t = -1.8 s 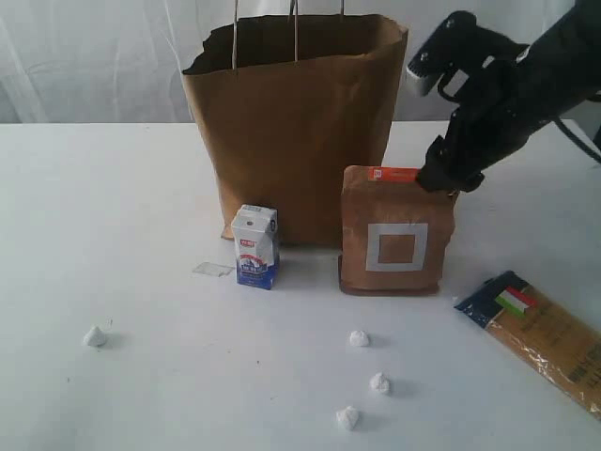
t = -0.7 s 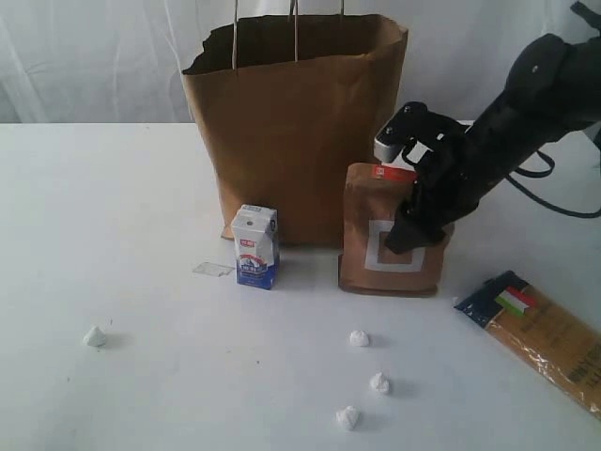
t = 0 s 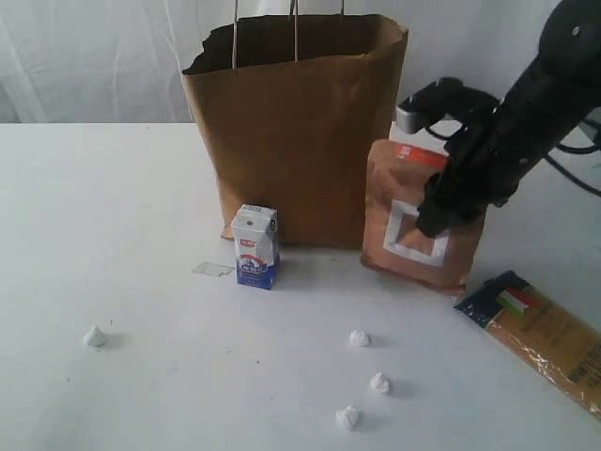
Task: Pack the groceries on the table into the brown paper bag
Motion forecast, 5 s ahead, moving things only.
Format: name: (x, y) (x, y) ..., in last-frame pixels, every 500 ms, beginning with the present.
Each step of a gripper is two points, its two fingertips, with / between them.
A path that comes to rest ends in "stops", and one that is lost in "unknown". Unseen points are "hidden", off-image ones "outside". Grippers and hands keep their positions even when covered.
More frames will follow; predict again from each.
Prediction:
brown pouch with white square: (422, 217) (457, 120) (457, 0) hidden hidden (302, 14) (302, 42) hidden hidden hidden hidden
robot's right gripper: (419, 232)/(443, 215) (454, 142)/(489, 125) outside outside outside outside (305, 30)/(336, 21) (303, 22)/(345, 15) (304, 4)/outside outside (539, 114)/(539, 114)

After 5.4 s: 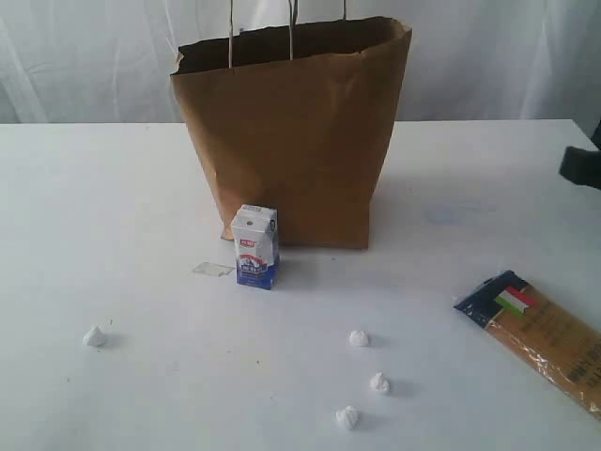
robot's left gripper: outside outside outside outside outside outside (7, 216)/(11, 218) (45, 296)/(48, 297) (90, 313)/(123, 330) (87, 325)/(115, 343) (95, 330)/(109, 337)

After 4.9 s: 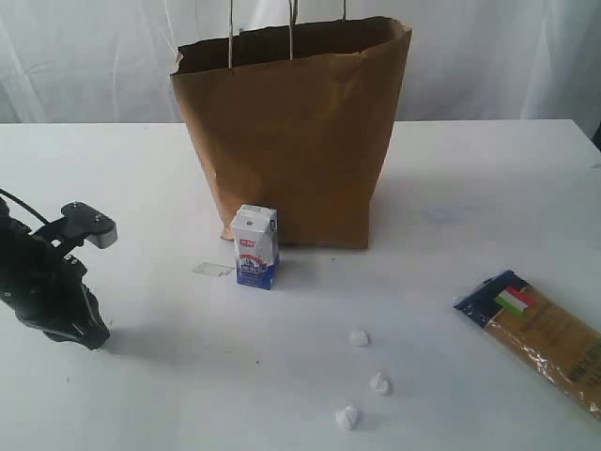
robot's left gripper: (95, 329)/(109, 337) (110, 189)/(123, 193) (194, 4)/(203, 6) (197, 37)/(206, 40) (187, 41)/(224, 52) outside (283, 171)/(282, 173) (341, 291)/(344, 294) (354, 289)/(357, 290) (358, 311)/(373, 336) (355, 329)/(369, 373)

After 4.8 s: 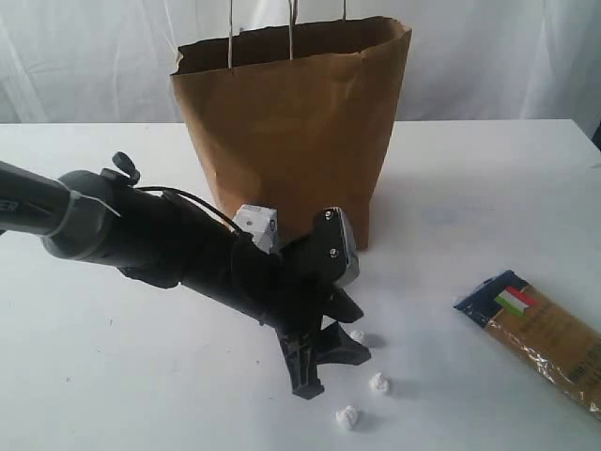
small white garlic bulb: (359, 338) (359, 338) (359, 338) (359, 338) (365, 308) (326, 175) hidden hidden hidden hidden hidden
robot's left gripper: (360, 315)/(374, 359) (349, 323)/(363, 366) (358, 313)/(378, 351) (367, 316)/(383, 344) (378, 306)/(382, 313) (380, 166)/(385, 172) (266, 21)/(273, 26) outside (182, 27)/(188, 29) (191, 44)/(197, 45) (213, 25)/(218, 25)

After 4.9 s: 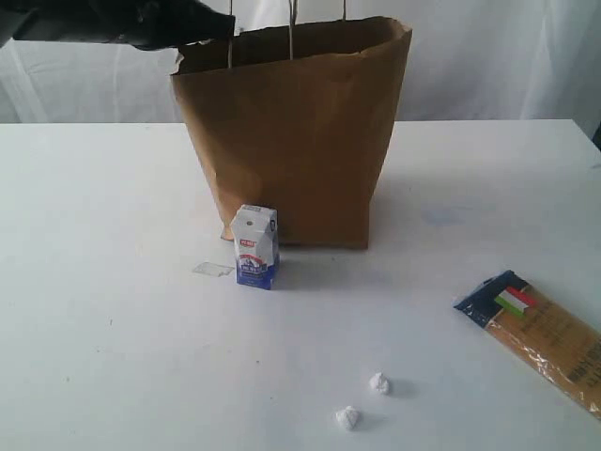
robot's left gripper: (206, 13)/(212, 13) (213, 33)/(219, 34) (195, 43)/(249, 46) (197, 22)/(233, 28) (287, 24)/(291, 26) (384, 393)/(388, 399) (377, 357)/(399, 415) (385, 359)/(398, 386) (396, 341)/(405, 359) (403, 192)/(411, 214) (168, 67)/(180, 73)

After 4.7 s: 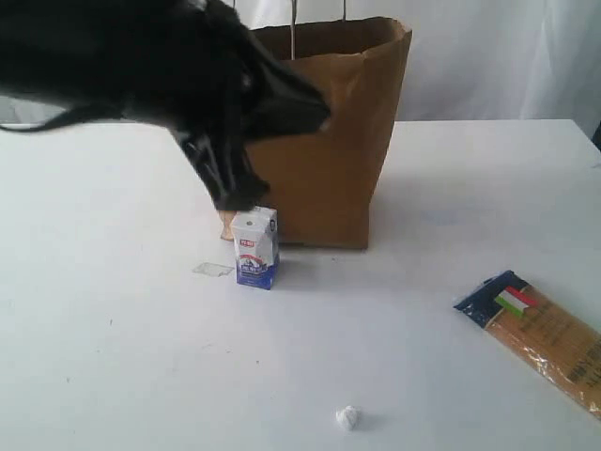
robot's left gripper: (307, 91)/(318, 105) (145, 59)/(158, 64) (150, 45)/(162, 46) (180, 25)/(191, 24) (205, 36)/(215, 36) (196, 28)/(237, 31) (257, 93)/(260, 93) outside (376, 415)/(378, 420) (357, 388)/outside (348, 366)/(373, 428)

